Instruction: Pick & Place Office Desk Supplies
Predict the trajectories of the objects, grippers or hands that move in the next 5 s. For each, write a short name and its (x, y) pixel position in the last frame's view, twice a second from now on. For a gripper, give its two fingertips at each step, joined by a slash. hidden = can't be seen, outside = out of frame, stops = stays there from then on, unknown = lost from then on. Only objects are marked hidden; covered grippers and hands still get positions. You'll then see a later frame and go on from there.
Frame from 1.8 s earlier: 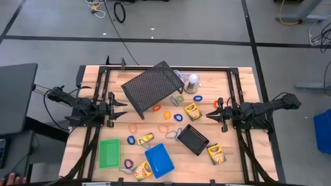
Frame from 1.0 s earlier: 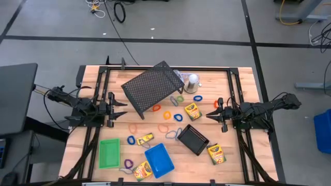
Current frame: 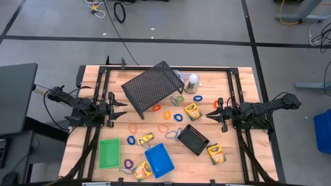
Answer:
robot's right gripper: (206, 117)/(206, 115) (206, 117)/(206, 115) (206, 117)/(206, 115) (206, 116)/(206, 114) (207, 114)/(207, 112) (201, 112)/(202, 105) (194, 114)/(196, 107) (196, 118)/(198, 111) (196, 111)/(198, 105) (196, 113)/(199, 107) (195, 114)/(198, 109)

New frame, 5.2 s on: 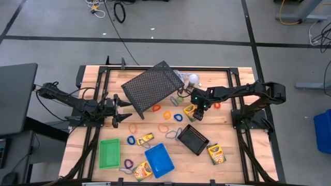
yellow crayon box: (192, 113) (189, 114) (187, 116) (186, 119) (185, 121) (184, 121) (183, 122) (180, 123) (179, 127) stops
blue hair tie: (178, 118) (177, 119) (176, 121) (174, 123) (172, 124) (171, 124) (170, 124) (167, 125) stops
robot's right gripper: (195, 114)/(197, 109) (192, 114)/(193, 112) (192, 115)/(192, 115) (189, 115)/(189, 115) (186, 117)/(186, 117) (188, 119)/(189, 112) (188, 121)/(189, 115) (185, 120)/(185, 119) (183, 122)/(183, 122) (177, 120)/(177, 120) (175, 125)/(174, 121)

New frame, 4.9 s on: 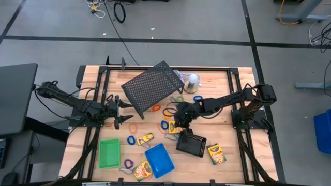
yellow crayon box: (177, 127) (177, 127) (177, 127) (177, 127) (175, 128) (174, 129) (174, 131) (169, 132) (166, 131) (163, 130) (153, 125)
robot's left gripper: (134, 106)/(134, 116) (134, 106)/(134, 116) (134, 106)/(134, 116) (134, 106)/(134, 116) (134, 106)/(134, 116) (134, 106)/(134, 116) (134, 106)/(134, 116) (134, 106)/(134, 116) (134, 108)/(133, 118) (136, 110)/(135, 121) (138, 111)/(136, 122)
robot's right gripper: (175, 126)/(174, 124) (176, 128)/(174, 121) (176, 125)/(174, 118) (175, 128)/(173, 122) (172, 128)/(171, 124) (171, 126)/(171, 126) (169, 127)/(169, 127) (165, 127)/(165, 127) (164, 127)/(164, 127) (160, 125)/(160, 125) (152, 118)/(152, 118)

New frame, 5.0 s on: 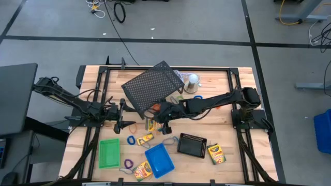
yellow crayon box: (153, 125) (146, 113) (142, 108) (144, 107) (145, 107) (145, 108) (145, 109) (146, 111) (146, 117) (146, 122) (146, 126)
robot's left gripper: (138, 111)/(136, 122) (139, 112)/(136, 123) (140, 107)/(140, 118) (151, 104)/(154, 114) (152, 107)/(154, 112) (153, 109)/(155, 117) (153, 107)/(155, 118) (154, 111)/(155, 122) (154, 119)/(153, 131) (153, 120)/(153, 132) (153, 120)/(153, 128)
robot's right gripper: (152, 118)/(152, 118) (147, 107)/(147, 107) (144, 103)/(144, 103) (144, 101)/(144, 101) (143, 101)/(143, 101) (142, 102)/(142, 102) (143, 103)/(143, 103) (144, 108)/(144, 108) (145, 115)/(145, 115) (147, 122)/(147, 122) (148, 130)/(148, 130)

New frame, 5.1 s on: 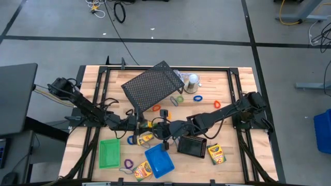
yellow crayon box: (146, 126) (145, 132) (151, 139) (155, 143) (157, 149) (156, 152) hidden hidden hidden hidden hidden
robot's left gripper: (153, 123)/(153, 128) (152, 132)/(152, 135) (154, 138)/(153, 142) (161, 142)/(161, 146) (161, 143)/(162, 147) (161, 146)/(163, 149) (159, 146)/(161, 149) (159, 146)/(160, 149) (158, 143)/(162, 152) (158, 140)/(162, 151) (154, 132)/(158, 143)
robot's right gripper: (148, 130)/(148, 130) (151, 130)/(151, 130) (173, 137)/(173, 135) (185, 138)/(185, 130) (192, 139)/(192, 132) (193, 139)/(193, 132) (193, 139)/(192, 132) (192, 140)/(192, 133) (191, 141)/(191, 133) stops

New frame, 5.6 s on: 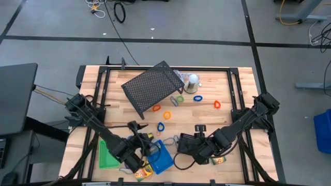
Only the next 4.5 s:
robot's left gripper: (148, 124)/(153, 135) (145, 124)/(150, 135) (129, 149)/(131, 165) (132, 161)/(127, 178) (133, 130)/(129, 146) (131, 121)/(128, 134) (130, 120)/(128, 132) (130, 120)/(128, 133) stops
robot's right gripper: (194, 148)/(194, 141) (202, 158)/(202, 150) (186, 167)/(184, 159) (180, 168)/(177, 160) (183, 172)/(180, 164) (183, 170)/(181, 162) (186, 170)/(183, 162) (205, 152)/(203, 145) (202, 136)/(203, 131) (200, 114)/(202, 107)

